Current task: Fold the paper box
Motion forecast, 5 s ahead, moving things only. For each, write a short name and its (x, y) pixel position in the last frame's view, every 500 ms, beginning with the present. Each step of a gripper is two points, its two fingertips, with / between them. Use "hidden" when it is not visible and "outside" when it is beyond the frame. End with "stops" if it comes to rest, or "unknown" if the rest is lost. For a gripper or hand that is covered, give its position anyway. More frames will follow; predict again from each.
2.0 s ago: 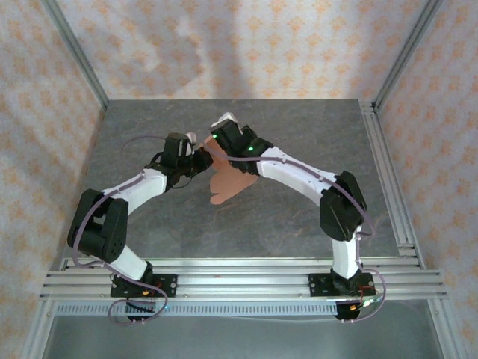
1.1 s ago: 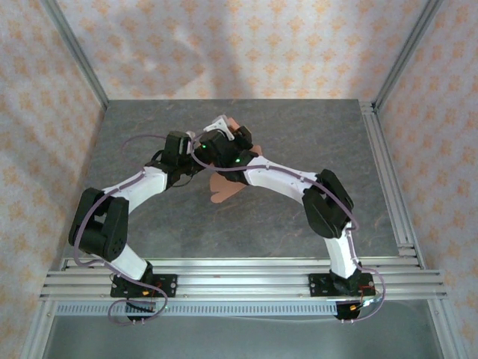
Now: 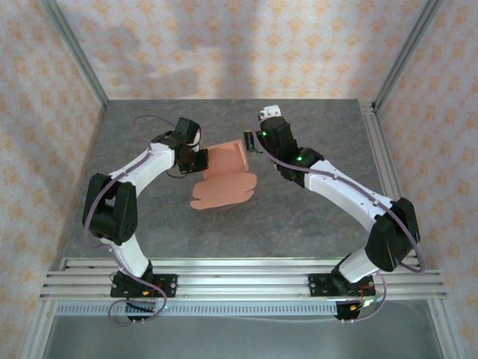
salmon-pink paper box: (224, 175) (210, 191) (200, 200) (200, 200) (200, 200) (200, 200) (208, 190) (229, 170) (238, 166) (241, 165) (243, 165)
robot's left gripper: (204, 167)/(204, 166) (190, 184)/(191, 184) (178, 188)/(187, 192) (171, 166)/(192, 173) (147, 144)/(175, 143) (149, 137)/(179, 138) (153, 143)/(182, 146) (167, 146)/(196, 152) (175, 149)/(202, 155) (175, 152)/(202, 159) (175, 158)/(202, 164)
robot's right gripper: (251, 132)/(276, 127) (259, 134)/(282, 131) (258, 139)/(280, 135) (250, 153)/(270, 145) (221, 178)/(238, 165) (200, 182)/(215, 171) (214, 178)/(229, 167) (255, 174)/(274, 169) (257, 148)/(271, 144) (249, 157)/(253, 155) (259, 163)/(262, 162)

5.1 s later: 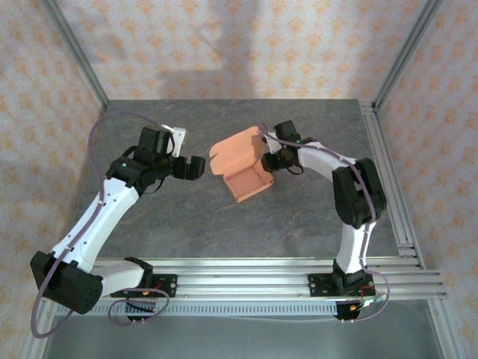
salmon-pink paper box: (243, 165) (246, 162) (246, 162) (247, 162) (248, 162) (248, 162) (246, 150) (241, 147) (241, 150) (240, 150) (237, 153)
robot's left gripper: (174, 158)/(201, 163) (174, 164)/(200, 168) (174, 163)/(200, 167) (177, 165)/(203, 168) (157, 173)/(183, 168) (151, 177)/(176, 168) (159, 181)/(182, 171) (214, 164)/(228, 162) (228, 163)/(240, 163) stops
robot's right gripper: (265, 165)/(269, 164) (265, 164)/(275, 162) (262, 169)/(270, 168) (266, 171)/(269, 171) (269, 171)/(270, 171) (271, 172)/(271, 172) (266, 154)/(266, 154) (254, 151)/(254, 151) (251, 151)/(252, 151) (249, 151)/(250, 151) (252, 147)/(252, 147)

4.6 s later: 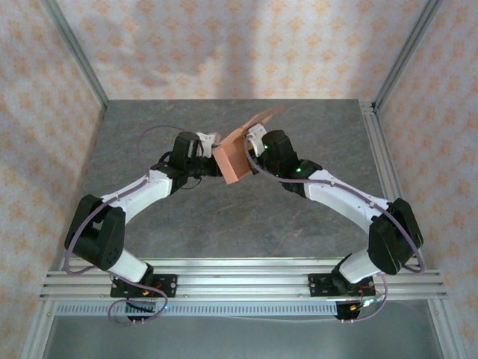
salmon-pink paper box: (240, 150) (237, 154) (237, 154) (236, 151) (239, 155) (248, 159) (254, 172) (257, 168) stops
robot's left gripper: (227, 164)/(239, 163) (226, 164)/(239, 164) (237, 166)/(249, 167) (235, 165)/(247, 165) (228, 171)/(243, 172) (198, 173)/(215, 169) (186, 166)/(205, 161) (184, 168)/(204, 163) (181, 162)/(205, 160) (205, 136)/(222, 149) (232, 144)/(236, 153)
robot's right gripper: (250, 150)/(250, 150) (252, 147)/(252, 147) (250, 146)/(251, 145) (248, 144)/(249, 144) (256, 149)/(257, 149) (269, 157)/(269, 157) (276, 181)/(276, 181) (275, 182)/(281, 181) (269, 164)/(288, 162) (275, 160)/(298, 154) (277, 156)/(300, 149)

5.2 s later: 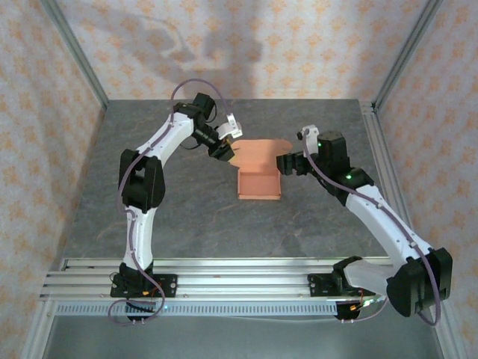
salmon-pink paper box: (260, 168) (260, 169) (260, 169) (260, 169) (256, 179) (257, 179) (257, 179) (257, 180) (257, 180) (258, 168) (267, 161)
robot's left gripper: (233, 151)/(235, 157) (234, 153)/(235, 155) (235, 154)/(236, 156) (235, 156)/(235, 157) (233, 164)/(233, 164) (233, 165)/(233, 165) (233, 165)/(233, 165) (234, 165)/(234, 165) (234, 165)/(234, 165) (236, 152)/(236, 152) (248, 147)/(248, 147)
robot's right gripper: (280, 157)/(304, 150) (281, 158)/(304, 151) (280, 159)/(303, 152) (283, 158)/(305, 151) (283, 153)/(298, 141) (283, 170)/(288, 163) (282, 167)/(284, 163) (282, 168)/(283, 167) (283, 168)/(283, 168) (283, 158)/(283, 157) (291, 152)/(292, 152)

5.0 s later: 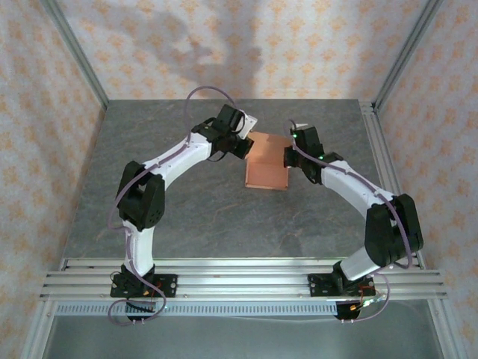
salmon-pink paper box: (267, 161) (271, 157) (273, 162) (273, 164) (274, 168) (278, 175) (281, 184) (280, 189) (279, 192) (277, 192) (274, 192)
robot's left gripper: (248, 147)/(249, 147) (253, 142)/(253, 142) (255, 151)/(255, 151) (256, 153)/(257, 153) (255, 161)/(256, 161) (259, 169)/(260, 169) (258, 172)/(258, 172) (257, 176)/(259, 177) (248, 181)/(259, 187) (232, 172)/(254, 185) (227, 156)/(249, 158)
robot's right gripper: (292, 152)/(292, 152) (293, 148)/(293, 148) (294, 156)/(294, 156) (294, 160)/(294, 160) (294, 165)/(294, 165) (281, 158)/(304, 156) (298, 144)/(321, 149) (297, 161)/(314, 173) (293, 174)/(308, 187) (294, 181)/(309, 194) (291, 186)/(304, 196)

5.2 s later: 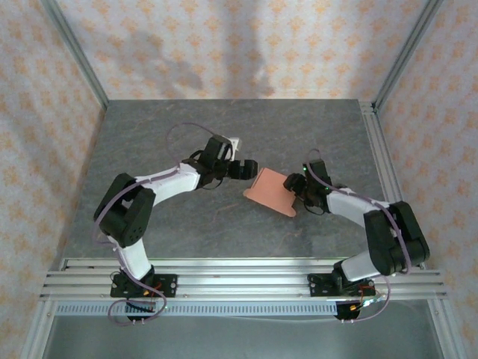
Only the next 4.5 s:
salmon-pink paper box: (273, 192) (262, 174) (261, 173) (260, 173) (259, 171) (259, 168) (258, 167) (258, 165) (268, 156) (273, 149)
robot's left gripper: (234, 166)/(255, 167) (236, 170)/(255, 171) (228, 156)/(245, 155) (236, 166)/(243, 165) (238, 165)/(240, 164) (238, 164)/(238, 163) (238, 163)/(238, 163) (233, 165)/(237, 164) (216, 154)/(237, 161) (226, 154)/(242, 178)
robot's right gripper: (289, 184)/(300, 192) (273, 165)/(286, 169) (274, 164)/(289, 171) (277, 166)/(292, 174) (276, 165)/(290, 173) (271, 163)/(287, 174) (268, 159)/(278, 169) (270, 159)/(276, 164) (281, 150)/(286, 156) (290, 143)/(294, 150)

